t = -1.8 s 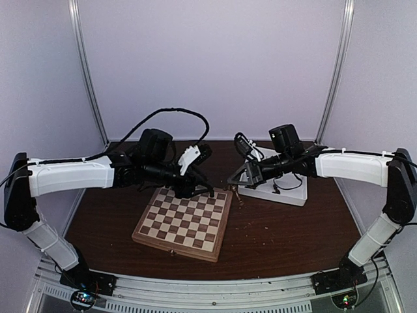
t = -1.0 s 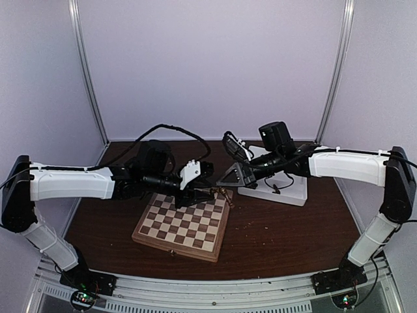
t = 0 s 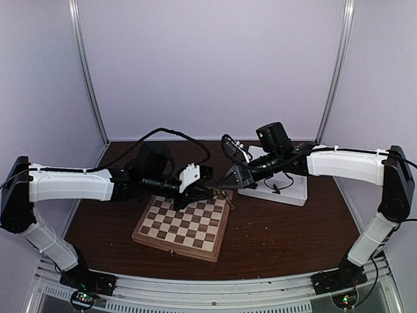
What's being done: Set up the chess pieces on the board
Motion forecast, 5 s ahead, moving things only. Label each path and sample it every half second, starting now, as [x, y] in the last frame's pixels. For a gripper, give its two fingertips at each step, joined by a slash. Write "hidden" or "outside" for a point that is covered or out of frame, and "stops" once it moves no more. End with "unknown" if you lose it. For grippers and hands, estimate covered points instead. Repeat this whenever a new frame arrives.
dark pawn: [214, 192] hidden hidden hidden hidden [164, 224] stops
tall dark chess piece: [228, 200] [236, 194] [240, 194] [246, 192] [246, 191] [248, 190] [250, 190] stops
robot's left gripper: [211, 194]/[211, 197] [186, 201]/[187, 203] [162, 211]/[163, 213] [158, 220]/[158, 222] [162, 221]/[161, 225] [167, 215]/[166, 225] [163, 183]/[169, 200] [146, 177]/[172, 190] [153, 201]/[171, 208] [160, 215]/[169, 219] [163, 221]/[167, 222]
robot's right gripper: [217, 186]/[218, 186] [226, 180]/[226, 180] [231, 181]/[232, 181] [237, 179]/[238, 179] [239, 179]/[239, 179] [239, 178]/[240, 178] [242, 176]/[243, 176] stops

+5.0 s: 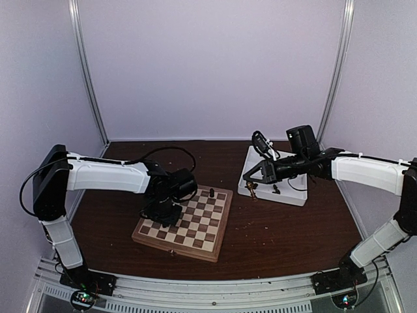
dark pawn: [164, 224] [159, 208] [158, 196] [162, 192] stops
tall dark chess piece: [252, 191] [252, 191] [253, 190] [254, 190] [254, 189] [255, 189] [255, 189] [255, 189] [253, 186] [244, 175] [234, 164]
robot's left gripper: [163, 221]/[167, 222] [161, 216]/[163, 216] [157, 189]/[160, 190] [162, 189]/[164, 189] [164, 189]/[166, 189] [164, 188]/[166, 188] [162, 187]/[166, 188] [162, 187]/[168, 189] [156, 184]/[165, 186] [175, 186]/[187, 188] [206, 178]/[217, 187]
robot's right gripper: [244, 178]/[245, 178] [244, 178]/[245, 178] [245, 177]/[246, 177] [246, 177]/[247, 177] [247, 176]/[248, 176] [248, 175]/[249, 175] [248, 176]/[249, 176] [248, 176]/[249, 176] [248, 174]/[248, 174] [240, 165]/[241, 166] [237, 147]/[237, 148]

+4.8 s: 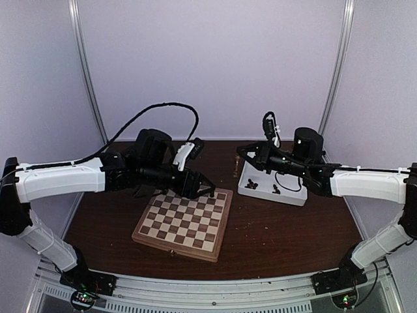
tall dark chess piece: [237, 166] [230, 159] [223, 153] [215, 152] [208, 153] [201, 154] [191, 181] [195, 186] stops
dark pawn: hidden hidden hidden hidden hidden [238, 144] [265, 148] hidden hidden hidden hidden
robot's left gripper: [203, 182]/[214, 188] [207, 166]/[218, 181] [203, 143]/[217, 159] [205, 145]/[217, 160] [208, 149]/[210, 152] [199, 152]/[202, 154] [184, 181]/[186, 184] [195, 183]/[196, 186] stops
robot's right gripper: [237, 150]/[238, 152] [234, 141]/[234, 143] [231, 140]/[231, 142] [224, 137]/[224, 139] [221, 138]/[221, 140] [236, 139]/[237, 141] [272, 139]/[274, 140] [271, 149]/[273, 150] [271, 152]/[273, 153] stops

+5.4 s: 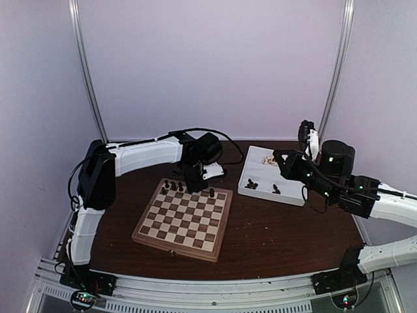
dark pawn: hidden hidden hidden hidden hidden [250, 173] [228, 189] [208, 213] [205, 220] [207, 223] [208, 224]
robot's left gripper: [196, 186]/[197, 189] [196, 188]/[197, 190] [195, 186]/[198, 193] [196, 183]/[199, 192] [194, 169]/[200, 182] [179, 159]/[190, 174] [173, 182]/[186, 191] [159, 185]/[173, 191] [159, 188]/[173, 194] [160, 192]/[175, 198] [163, 193]/[177, 199]
robot's right gripper: [275, 153]/[277, 153] [275, 154]/[276, 154] [275, 154]/[276, 154] [275, 154]/[276, 154] [274, 155]/[276, 156] [252, 165]/[254, 164] [223, 183]/[224, 182] [200, 211]/[201, 210] [201, 215]/[203, 214] [203, 220]/[206, 218] [204, 221]/[210, 215]

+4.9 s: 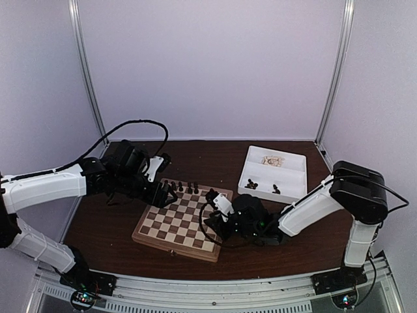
dark pawn: [208, 224] hidden hidden hidden hidden hidden hidden hidden hidden [173, 191] [173, 191]
robot's left gripper: [162, 193]/[177, 199] [165, 197]/[181, 204] [190, 215]/[205, 224] [204, 217]/[215, 224] [208, 221]/[213, 224] [211, 223]/[212, 224] [196, 211]/[198, 212] [176, 196]/[178, 197] [173, 192]/[175, 193] stops
robot's right gripper: [204, 222]/[210, 217] [208, 205]/[216, 198] [245, 179]/[255, 175] [265, 182]/[276, 179] [268, 181]/[279, 179] stops

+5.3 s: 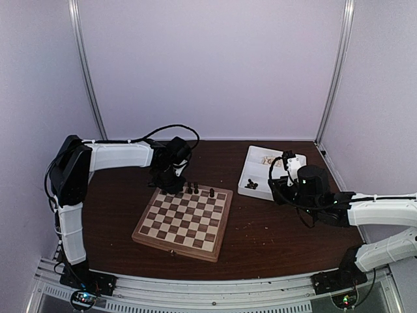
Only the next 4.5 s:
robot's left gripper: [172, 190]/[174, 191] [172, 190]/[174, 191] [172, 190]/[173, 191] [169, 191]/[174, 193] [169, 191]/[175, 194] [166, 172]/[175, 176] [168, 168]/[176, 172] [162, 162]/[170, 168] [160, 166]/[169, 172] [159, 168]/[168, 175]
robot's right gripper: [269, 181]/[281, 179] [269, 181]/[281, 179] [269, 181]/[281, 179] [269, 181]/[280, 179] [269, 182]/[281, 179] [276, 164]/[287, 164] [272, 175]/[283, 175] [271, 185]/[279, 185] [272, 186]/[280, 186] [274, 184]/[278, 184]

